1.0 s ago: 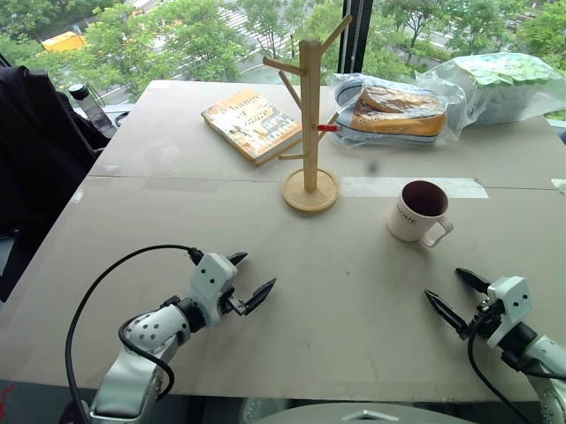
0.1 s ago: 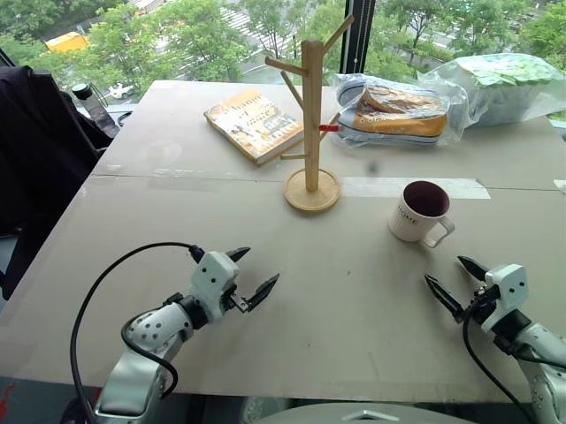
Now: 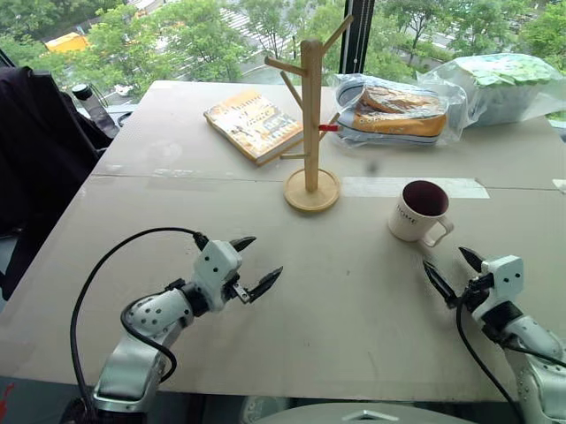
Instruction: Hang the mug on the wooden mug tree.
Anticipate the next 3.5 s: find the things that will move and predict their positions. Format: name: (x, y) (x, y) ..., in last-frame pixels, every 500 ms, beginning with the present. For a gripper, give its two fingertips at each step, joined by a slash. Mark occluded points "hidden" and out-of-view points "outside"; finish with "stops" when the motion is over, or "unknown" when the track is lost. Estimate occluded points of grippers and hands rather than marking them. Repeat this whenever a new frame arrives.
white mug with dark interior: (420, 213) (420, 214) (410, 205) (384, 182) (356, 165) (333, 160) (324, 156) (317, 161)
left gripper: (256, 238)/(283, 267) (281, 223)/(303, 262) (287, 215)/(310, 256) (276, 208)/(304, 244) (266, 201)/(300, 234) (260, 194)/(295, 228) (258, 191)/(294, 224) (257, 191)/(294, 223)
right gripper: (423, 260)/(459, 247) (428, 242)/(453, 237) (425, 215)/(434, 213) (405, 163)/(410, 156) (371, 133)/(375, 126) (339, 127)/(342, 119) (329, 123)/(333, 115) (329, 134)/(341, 99)

